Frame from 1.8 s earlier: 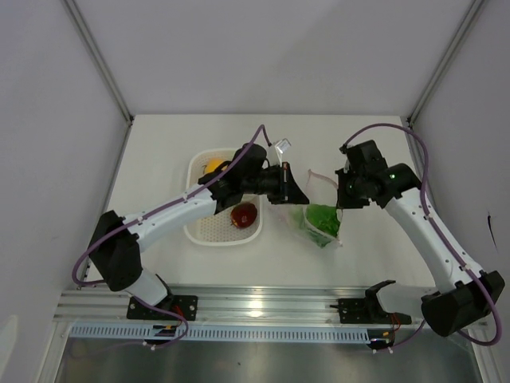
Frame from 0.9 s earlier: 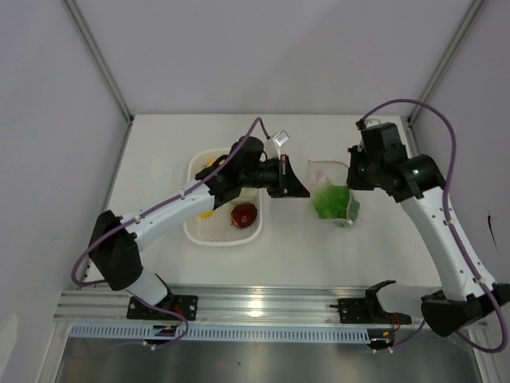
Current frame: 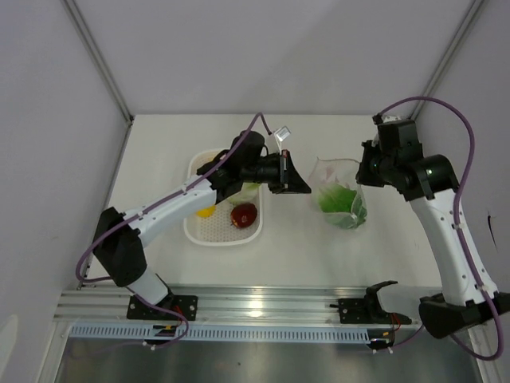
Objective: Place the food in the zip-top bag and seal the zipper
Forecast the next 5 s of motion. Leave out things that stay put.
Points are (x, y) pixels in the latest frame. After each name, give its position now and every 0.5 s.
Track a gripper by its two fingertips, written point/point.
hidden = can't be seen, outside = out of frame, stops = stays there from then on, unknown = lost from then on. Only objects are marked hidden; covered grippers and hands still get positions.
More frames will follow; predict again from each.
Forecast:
clear zip-top bag: (339, 193) (337, 195) (338, 198) (338, 200) (336, 198) (337, 201) (340, 206) (338, 209) (336, 211) (328, 212) (324, 213)
green lettuce: (341, 203) (337, 206) (339, 211) (339, 213) (333, 211) (338, 217) (344, 224) (340, 223) (336, 225) (330, 228) (326, 228)
robot's left gripper: (311, 191)/(311, 191) (307, 189)/(307, 189) (310, 196)/(310, 196) (315, 184)/(315, 184) (318, 197)/(318, 197) (310, 200)/(310, 200) (308, 193)/(310, 193) (302, 208)/(314, 209) (316, 211)/(316, 211) (320, 204)/(320, 204) (319, 207)/(319, 207)
robot's right gripper: (358, 176)/(358, 176) (357, 181)/(357, 181) (356, 179)/(356, 179) (358, 184)/(358, 184) (354, 192)/(354, 192) (353, 192)/(353, 192) (355, 191)/(355, 191) (350, 194)/(350, 194) (349, 196)/(349, 196) (344, 199)/(352, 199) (341, 194)/(355, 195)

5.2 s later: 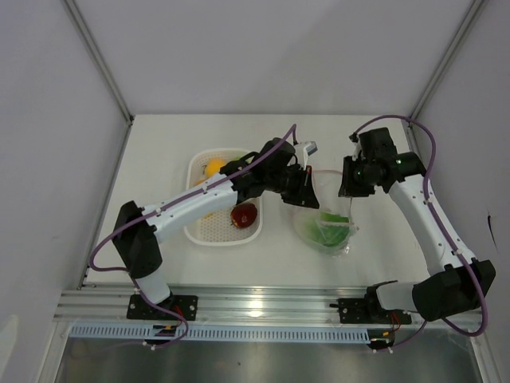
clear zip-top bag: (324, 213) (334, 208) (349, 201) (340, 210) stops
green lettuce: (326, 228) (337, 221) (354, 213) (342, 225) stops
white cauliflower with green leaves: (241, 187) (241, 187) (241, 187) (241, 187) (241, 187) (241, 187) (241, 187) (241, 187) (239, 190) (242, 194) (262, 190)
dark red apple: (244, 215) (244, 215) (244, 215) (244, 215) (244, 215) (244, 215) (244, 215) (244, 215) (245, 219) (244, 227) (244, 228)
robot's left gripper: (318, 207)/(318, 207) (309, 207)/(309, 207) (320, 195)/(320, 195) (297, 196)/(317, 201) (233, 173)/(257, 172) (221, 168)/(246, 154) (224, 186)/(243, 169) (232, 189)/(250, 173) (229, 196)/(240, 186) (229, 198)/(240, 189) (252, 185)/(266, 180)
robot's right gripper: (340, 195)/(345, 195) (355, 194)/(355, 194) (367, 190)/(367, 190) (361, 200)/(361, 200) (357, 200)/(357, 200) (352, 201)/(352, 201) (351, 200)/(351, 200) (350, 199)/(350, 199) (350, 199)/(350, 199) (353, 200)/(353, 200) (354, 196)/(354, 196)

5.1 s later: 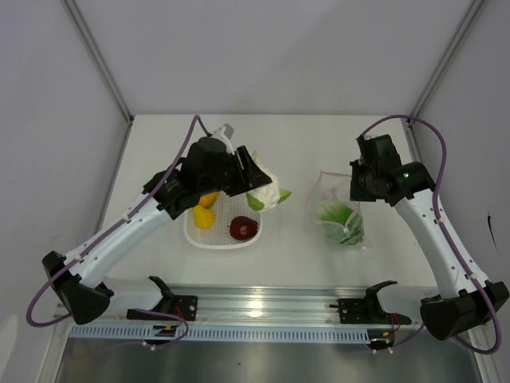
green lettuce: (340, 221) (341, 221) (343, 223) (345, 224) stops
white cauliflower with green leaves: (265, 189) (313, 204) (325, 209) (326, 209) (327, 214) (328, 218) (332, 219) (334, 219) (332, 218) stops
robot's left gripper: (257, 185)/(270, 180) (316, 206)/(326, 206) (322, 200)/(334, 196) (318, 203)/(333, 199) (317, 206)/(333, 201) (316, 218)/(332, 217) (330, 213)/(344, 212) (334, 217)/(348, 211) (306, 208)/(335, 207) (280, 205)/(303, 208) (298, 222)/(315, 225)
robot's right gripper: (354, 196)/(354, 196) (352, 197)/(352, 197) (349, 198)/(349, 198) (344, 197)/(344, 197) (342, 197)/(342, 197) (341, 199)/(341, 199) (342, 197)/(342, 197) (343, 195)/(343, 195) (344, 197)/(344, 197) stops

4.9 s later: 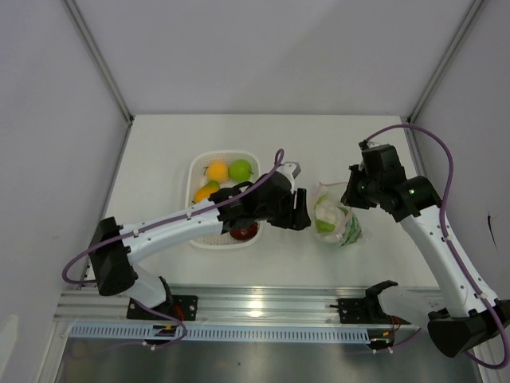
clear zip-top bag: (338, 215) (345, 214) (343, 215) (344, 215) (345, 201) (344, 194) (347, 198) (348, 200) (350, 200) (344, 199) (342, 204)
green lettuce: (344, 225) (353, 223) (352, 226) (352, 225) (342, 215) (345, 208) (350, 210) (352, 215) (353, 212) (345, 215) (343, 221)
white cauliflower with green leaves: (329, 216) (335, 215) (335, 214) (336, 216) (345, 206) (342, 202) (341, 208) (342, 210) (345, 211) (338, 213) (335, 218)
robot's left gripper: (292, 219)/(309, 222) (310, 226)/(318, 227) (314, 216)/(318, 216) (315, 217)/(321, 217) (330, 207)/(330, 207) (320, 198)/(320, 198) (314, 206)/(314, 206) (317, 203)/(317, 203) (318, 202)/(318, 202) (324, 199)/(324, 199) (324, 213)/(324, 213)
robot's right gripper: (343, 199)/(343, 199) (343, 199)/(343, 199) (343, 199)/(343, 199) (344, 200)/(344, 200) (353, 187)/(353, 187) (359, 191)/(359, 191) (360, 194)/(360, 194) (365, 193)/(365, 193) (364, 195)/(364, 195) (366, 193)/(366, 193) (371, 193)/(371, 193)

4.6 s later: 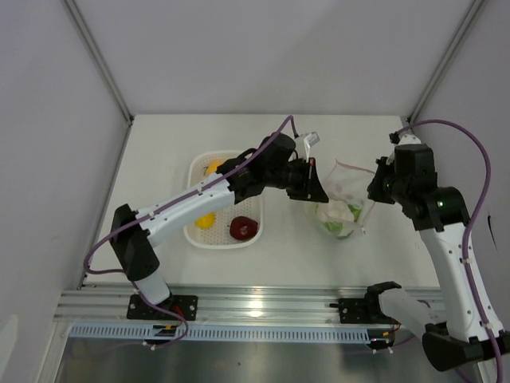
clear zip-top bag: (341, 199) (342, 206) (343, 213) (346, 207) (343, 215) stops
green lettuce: (342, 217) (344, 223) (346, 229) (349, 220) (347, 227) stops
white cauliflower with green leaves: (335, 215) (335, 219) (336, 223) (339, 217) (337, 224) stops
dark red apple: (244, 228) (244, 228) (244, 228) (244, 228) (244, 228) (244, 228) (244, 228) (243, 226) (242, 223) (240, 219) (238, 213)
robot's left gripper: (327, 200)/(327, 200) (326, 212)/(326, 212) (317, 210)/(317, 210) (318, 208)/(318, 208) (290, 201)/(312, 208) (229, 206)/(255, 206) (225, 233)/(251, 228) (229, 232)/(254, 226) (229, 234)/(253, 227) (231, 229)/(252, 222) (228, 224)/(252, 216)
robot's right gripper: (370, 188)/(370, 188) (369, 197)/(369, 197) (367, 197)/(367, 197) (367, 193)/(367, 193) (360, 198)/(360, 198) (358, 198)/(358, 198) (357, 199)/(357, 199) (357, 199)/(357, 199) (357, 199)/(357, 199) (354, 199)/(354, 199) (350, 198)/(350, 198)

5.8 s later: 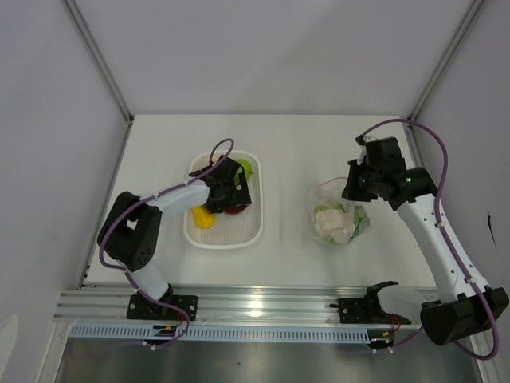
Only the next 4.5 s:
clear zip-top bag: (337, 213) (337, 211) (336, 211) (336, 211) (336, 211) (336, 211) (332, 213) (323, 215) (327, 216) (330, 216)
green lettuce: (348, 220) (348, 219) (348, 219) (348, 219) (348, 219) (348, 219) (345, 222) (338, 231) (341, 231) (343, 233)
white cauliflower with green leaves: (333, 223) (333, 222) (332, 221) (332, 221) (331, 221) (331, 221) (328, 221) stops
dark red apple: (234, 203) (233, 203) (232, 204) (230, 205) (230, 203) (245, 186) (303, 195) (318, 195) stops
robot's left gripper: (222, 211)/(247, 204) (219, 197)/(244, 192) (218, 203)/(243, 198) (218, 210)/(242, 203) (221, 205)/(243, 199) (226, 187)/(248, 182) (304, 197)/(321, 204) (309, 195)/(331, 197) (306, 201)/(329, 202) (300, 198)/(327, 201)
robot's right gripper: (343, 195)/(343, 195) (343, 193)/(343, 193) (343, 193)/(343, 193) (341, 193)/(341, 193) (342, 193)/(342, 193) (342, 193)/(342, 193) (337, 196)/(337, 196) (333, 198)/(333, 198) (332, 196)/(332, 196) (336, 193)/(336, 193)

